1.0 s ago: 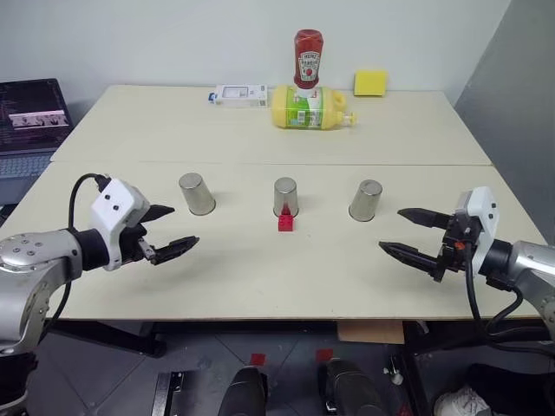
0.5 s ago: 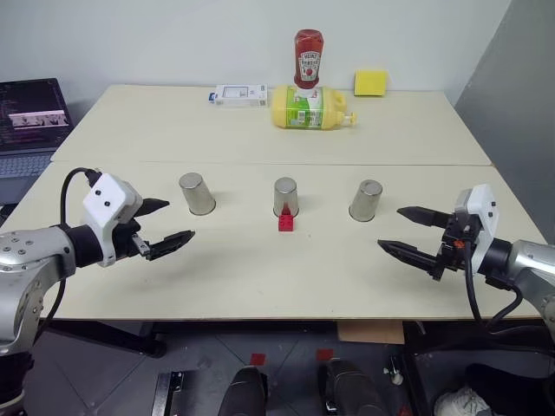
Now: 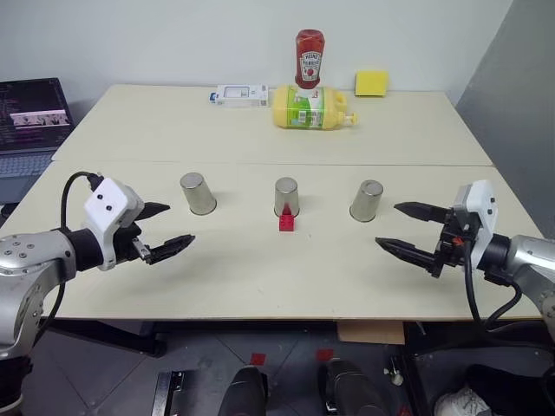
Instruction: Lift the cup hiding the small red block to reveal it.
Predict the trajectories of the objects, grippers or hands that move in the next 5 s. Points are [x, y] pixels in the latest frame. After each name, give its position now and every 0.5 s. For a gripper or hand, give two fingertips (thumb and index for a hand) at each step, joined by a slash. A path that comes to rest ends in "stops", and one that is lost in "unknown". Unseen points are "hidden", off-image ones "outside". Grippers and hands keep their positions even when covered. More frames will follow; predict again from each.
small red block: [285, 223] [285, 223] [285, 223] [285, 223] hidden hidden hidden hidden hidden hidden [349, 205]
steel cup: [285, 197] [285, 197] [285, 197] [291, 197] [322, 199] [352, 201] [358, 201] [358, 201] [357, 199] [374, 198] [404, 201]
steel cup: [366, 200] [366, 200] [366, 200] [358, 200] [316, 198] [275, 195] [266, 195] stops
left gripper: [170, 207]/[195, 237] [172, 207]/[197, 237] [174, 209]/[199, 238] [174, 213]/[198, 242] [174, 211]/[198, 241] [174, 210]/[197, 240] [205, 212]/[223, 245] [225, 212]/[238, 250] [232, 212]/[244, 251] [240, 210]/[252, 248] [246, 209]/[258, 247]
right gripper: [394, 205]/[375, 238] [391, 207]/[373, 241] [388, 211]/[371, 245] [388, 215]/[371, 249] [386, 214]/[368, 248] [384, 212]/[365, 246] [381, 202]/[355, 225] [376, 191]/[351, 207] [370, 185]/[348, 198] [383, 186]/[364, 197] [411, 190]/[393, 199]
hand on the right: outside outside outside [367, 157]/[349, 150] [369, 179]/[351, 169] [372, 201]/[353, 187] outside outside outside outside outside

